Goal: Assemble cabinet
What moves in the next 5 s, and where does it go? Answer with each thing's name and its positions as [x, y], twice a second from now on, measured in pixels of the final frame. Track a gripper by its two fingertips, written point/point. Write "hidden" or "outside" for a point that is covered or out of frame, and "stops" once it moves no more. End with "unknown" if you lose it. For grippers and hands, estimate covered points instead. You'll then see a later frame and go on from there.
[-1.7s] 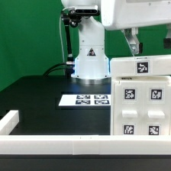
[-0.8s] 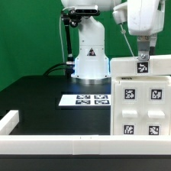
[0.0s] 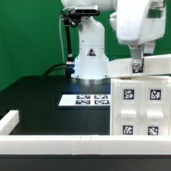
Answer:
white cabinet top: [142, 66] [145, 66] [147, 67] [148, 68] [146, 68] [146, 69] [145, 69] [144, 69] stops
gripper: [139, 67]/[146, 62] [134, 66]/[155, 64] [131, 65]/[159, 65] [131, 66]/[159, 67] [135, 66]/[155, 67] [144, 67]/[143, 67] [144, 67]/[145, 68] [141, 58]/[156, 57] [136, 56]/[167, 53] [131, 57]/[166, 53] [137, 57]/[164, 54]

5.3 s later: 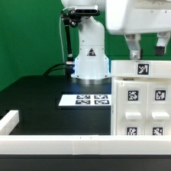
white cabinet body with two doors: [143, 110] [144, 111] [143, 110] [143, 110] [143, 110] [141, 109] [140, 108] stops
gripper: [138, 58]/[159, 55] [148, 61]/[151, 58] [148, 60]/[151, 57] [146, 66]/[149, 62] [141, 68]/[147, 65] [134, 68]/[152, 66] [129, 67]/[156, 66] [130, 66]/[158, 67] [137, 65]/[157, 68] [140, 66]/[146, 69] [146, 66]/[144, 69]

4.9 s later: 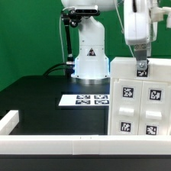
white cabinet top: [143, 69] [140, 71] [138, 71] [138, 71] [138, 71] [138, 71] [138, 71] [138, 71] [138, 71] [138, 71] [136, 71]
white cabinet body with two doors: [140, 108] [139, 109] [139, 110] [139, 110] [139, 110] [139, 110] [139, 110] [139, 110] [138, 110] [136, 110] [135, 109]
gripper: [146, 66]/[143, 69] [147, 66]/[145, 70] [145, 54]/[155, 56] [137, 56]/[165, 56] [135, 59]/[169, 56] [136, 58]/[165, 55] [135, 62]/[156, 58] [138, 64]/[149, 60] [133, 67]/[147, 63] [130, 66]/[150, 64] [121, 64]/[150, 65]

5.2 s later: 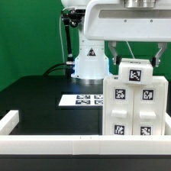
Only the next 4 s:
white cabinet top: [135, 71] [134, 71] [137, 71] [139, 71] stops
white cabinet body with two doors: [135, 109] [135, 110] [136, 110] [137, 110] stops
gripper: [121, 64]/[150, 65] [123, 64]/[146, 66] [128, 64]/[145, 67] [138, 62]/[137, 67] [143, 62]/[137, 66] [143, 63]/[139, 68] [144, 63]/[140, 69] [143, 61]/[141, 66] [139, 38]/[135, 39]

